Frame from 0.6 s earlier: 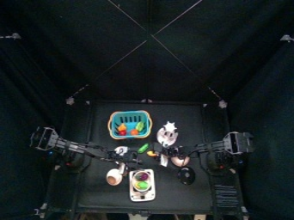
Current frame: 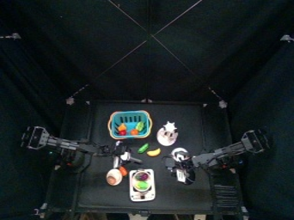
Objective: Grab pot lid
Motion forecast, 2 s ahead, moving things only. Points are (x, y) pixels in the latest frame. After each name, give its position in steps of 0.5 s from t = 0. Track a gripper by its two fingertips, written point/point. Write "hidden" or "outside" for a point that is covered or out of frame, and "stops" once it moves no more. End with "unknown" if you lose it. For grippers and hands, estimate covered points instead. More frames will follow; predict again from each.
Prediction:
black pot lid: (187, 175) (187, 175) (187, 175) (187, 175) (177, 174)
robot's left gripper: (134, 151)/(133, 162) (131, 147)/(132, 157) (131, 146)/(131, 157) (129, 146)/(129, 156) (127, 145)/(127, 156)
robot's right gripper: (173, 179)/(172, 171) (186, 182)/(186, 173) (185, 182)/(187, 172) (185, 181)/(185, 174) (176, 178)/(177, 172)

